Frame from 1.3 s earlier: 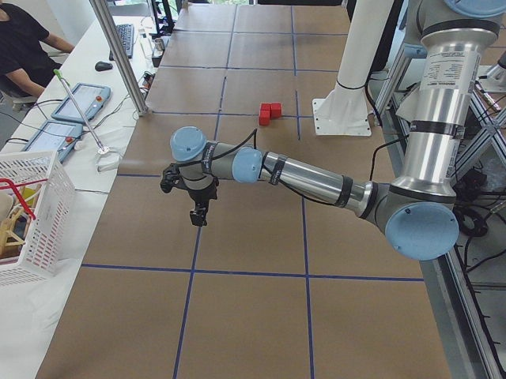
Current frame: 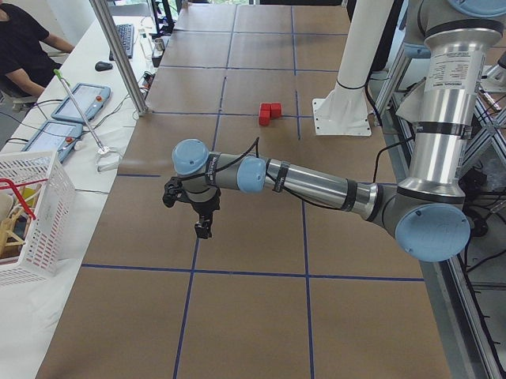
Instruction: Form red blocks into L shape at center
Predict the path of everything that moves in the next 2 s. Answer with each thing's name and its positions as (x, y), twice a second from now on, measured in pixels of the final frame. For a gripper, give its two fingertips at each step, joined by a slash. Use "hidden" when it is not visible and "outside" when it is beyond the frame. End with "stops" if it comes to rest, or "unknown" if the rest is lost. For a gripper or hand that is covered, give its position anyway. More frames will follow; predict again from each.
robot's left gripper: (209, 236)/(217, 211) (216, 248)/(221, 221) (229, 260)/(233, 233) (235, 264)/(238, 237) (236, 271)/(240, 243)

